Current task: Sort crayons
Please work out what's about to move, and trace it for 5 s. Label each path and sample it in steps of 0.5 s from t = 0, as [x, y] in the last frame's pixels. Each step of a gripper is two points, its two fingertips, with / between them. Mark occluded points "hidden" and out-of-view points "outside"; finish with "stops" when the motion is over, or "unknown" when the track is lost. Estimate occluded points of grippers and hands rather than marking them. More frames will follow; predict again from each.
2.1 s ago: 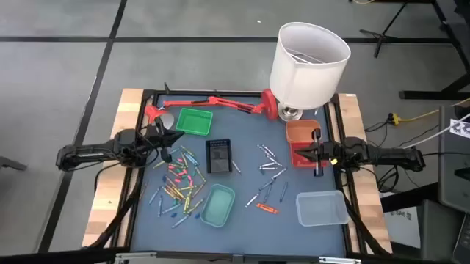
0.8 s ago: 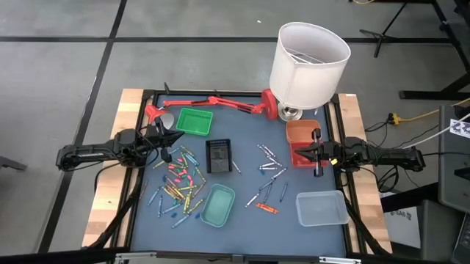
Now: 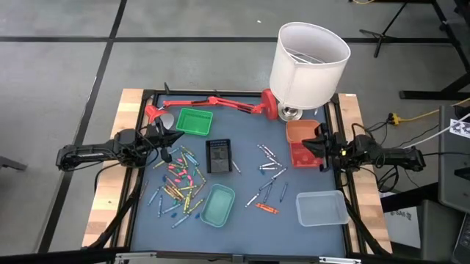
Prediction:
robot's right gripper: [303, 143]/[302, 141] [291, 145]/[291, 138] [266, 156]/[266, 149] [264, 164]/[264, 158] [269, 166]/[269, 160] [269, 165]/[269, 163] [269, 166]/[269, 165] [273, 164]/[273, 163] [290, 188]/[290, 187] [312, 213]/[312, 212] [318, 214]/[318, 213]

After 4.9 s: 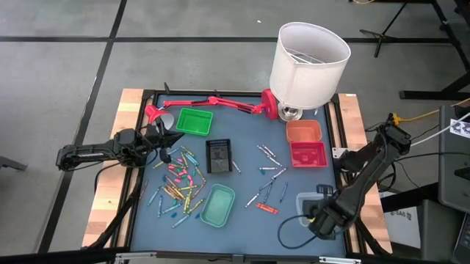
robot's left gripper: [185, 134]/[185, 134] [185, 133]/[185, 135] [184, 128]/[185, 132] [184, 138]/[185, 141] [179, 144]/[180, 147] [177, 146]/[178, 149] [175, 149]/[177, 152] [175, 151]/[176, 152] [176, 151]/[176, 151] [192, 144]/[193, 144] [211, 129]/[211, 130]
robot's right gripper: [318, 214]/[318, 213] [318, 217]/[318, 210] [311, 201]/[311, 195] [305, 181]/[304, 175] [294, 181]/[294, 176] [284, 185]/[283, 180] [284, 185]/[283, 180] [284, 185]/[283, 180] [284, 185]/[283, 180] [284, 185]/[283, 180] [279, 174]/[279, 169]

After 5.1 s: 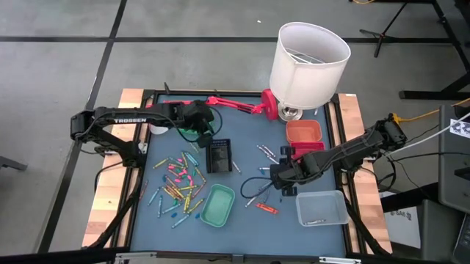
robot's left gripper: [211, 125]/[211, 125] [200, 116]/[200, 116] [196, 117]/[198, 121] [198, 116]/[200, 120] [198, 116]/[200, 120] [198, 116]/[200, 120] [198, 116]/[200, 120] [198, 116]/[200, 120] [198, 116]/[200, 120] [199, 117]/[201, 120] [202, 122]/[204, 125]
robot's right gripper: [279, 173]/[279, 167] [270, 163]/[271, 158] [272, 163]/[274, 158] [275, 162]/[276, 157] [277, 164]/[278, 159] [278, 166]/[279, 162] [277, 164]/[277, 164] [277, 164]/[277, 164] [278, 174]/[278, 174] [298, 192]/[298, 191] [319, 202]/[319, 202]

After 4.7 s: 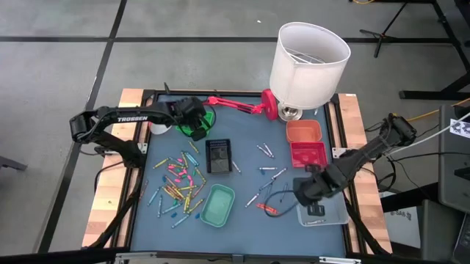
white crayon: [236, 167] [236, 167] [236, 167] [236, 167] [236, 167] [236, 167] [236, 167] [236, 167] [241, 165] [245, 162] [246, 161]
robot's left gripper: [200, 118]/[202, 122] [204, 126]/[205, 129] [207, 145]/[208, 149] [194, 157]/[194, 161] [192, 160]/[192, 164] [192, 160]/[191, 164] [192, 162]/[191, 163] [198, 160]/[198, 160] [209, 140]/[209, 141] [202, 117]/[202, 117] [201, 116]/[201, 116]
robot's right gripper: [308, 196]/[308, 195] [322, 204]/[322, 203] [323, 205]/[323, 199] [323, 205]/[323, 199] [322, 206]/[322, 200] [320, 208]/[320, 202] [319, 211]/[318, 205] [299, 199]/[299, 192] [285, 169]/[284, 163] [279, 144]/[279, 138] [275, 141]/[275, 135]

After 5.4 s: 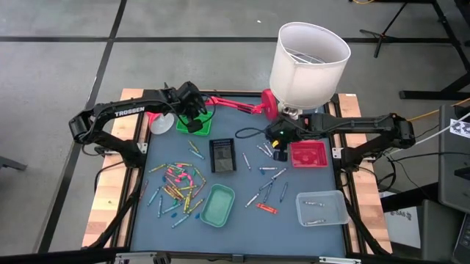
white crayon: [246, 161] [246, 161] hidden hidden hidden hidden hidden [256, 170] [271, 184] hidden hidden
robot's left gripper: [199, 113]/[200, 114] [200, 113]/[202, 117] [202, 116]/[203, 120] [203, 117]/[204, 121] [203, 117]/[204, 121] [203, 117]/[204, 121] [203, 117]/[204, 121] [202, 119]/[203, 123] [196, 135]/[197, 139] [196, 148]/[196, 152] [197, 154]/[197, 158]
robot's right gripper: [268, 142]/[269, 136] [257, 145]/[259, 140] [247, 161]/[248, 156] [245, 163]/[247, 159] [246, 165]/[249, 160] [249, 166]/[251, 163] [250, 165]/[250, 165] [255, 168]/[255, 168] [272, 187]/[272, 187] [302, 199]/[302, 198] [315, 205]/[315, 205]

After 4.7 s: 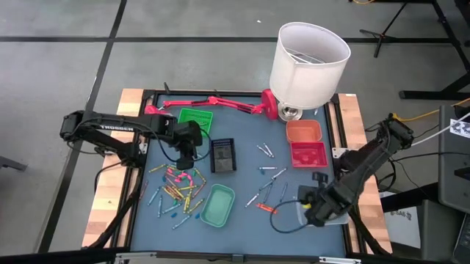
robot's left gripper: [196, 151]/[196, 155] [197, 154]/[197, 158] [202, 152]/[202, 157] [203, 156]/[202, 160] [203, 156]/[202, 159] [203, 156]/[202, 160] [203, 157]/[202, 160] [202, 158]/[202, 158] [201, 156]/[201, 156] [199, 130]/[199, 131] [204, 116]/[204, 116]
robot's right gripper: [308, 200]/[308, 200] [318, 207]/[318, 206] [318, 208]/[319, 205] [318, 210]/[318, 203] [317, 210]/[318, 203] [317, 210]/[318, 203] [317, 210]/[318, 203] [316, 213]/[316, 206] [308, 207]/[308, 199] [292, 186]/[293, 179] [289, 175]/[290, 168]

